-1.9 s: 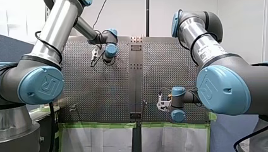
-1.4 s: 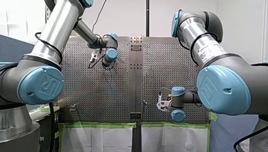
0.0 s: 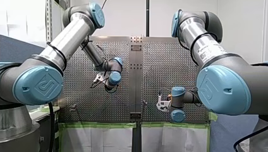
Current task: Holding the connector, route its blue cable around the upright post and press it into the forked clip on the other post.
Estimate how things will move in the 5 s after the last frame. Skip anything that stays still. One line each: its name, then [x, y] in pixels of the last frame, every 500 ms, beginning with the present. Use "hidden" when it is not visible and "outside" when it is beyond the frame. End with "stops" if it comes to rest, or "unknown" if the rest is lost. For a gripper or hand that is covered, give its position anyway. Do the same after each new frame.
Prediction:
blue cable with connector: [121, 101] [121, 102] [121, 103] [121, 104] [123, 104] [124, 104] [125, 105] [127, 105] [128, 104] stops
robot's left gripper: [109, 88] [109, 91] [112, 100] [119, 103] [124, 107] [126, 108] [127, 109] [129, 107] [134, 104] stops
robot's right gripper: [170, 99] [170, 98] [170, 98] [169, 98] [168, 98] [164, 98] [165, 99] [171, 99] [177, 101] [175, 101] [173, 101]

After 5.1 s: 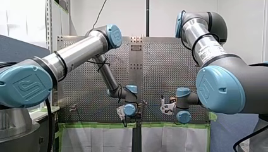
robot's left gripper: [135, 105] [138, 103] [138, 108] [138, 106] [139, 106] [137, 106] [138, 105] [140, 106] [138, 109] [139, 105] [137, 110]
robot's right gripper: [173, 101] [174, 100] [173, 100] [173, 100] [174, 100] [177, 100] [177, 100] [181, 100] [182, 103] [180, 101] [179, 101]

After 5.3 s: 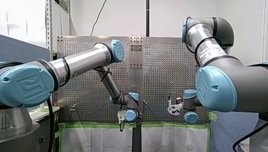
robot's left gripper: [136, 113] [133, 116] [134, 110] [132, 113] [135, 113] [134, 112] [134, 109] [132, 108] [132, 106] stops
robot's right gripper: [179, 101] [180, 103] [181, 104] [183, 105] [184, 105] [185, 105] [185, 104] [186, 104] [186, 104] [187, 105] [189, 106]

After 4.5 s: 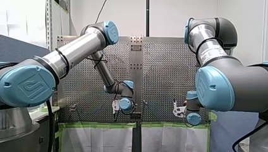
robot's left gripper: [131, 105] [132, 105] [133, 102] [131, 100] [130, 100] [135, 105] [141, 109] [141, 107] stops
robot's right gripper: [187, 105] [189, 106] [192, 106] [196, 104] stops

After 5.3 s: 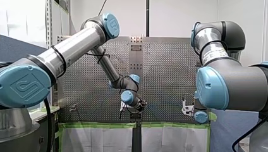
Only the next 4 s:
robot's left gripper: [143, 107] [141, 107] [140, 103] [140, 104] [140, 104] [141, 96] [140, 91] [137, 85] [133, 78]

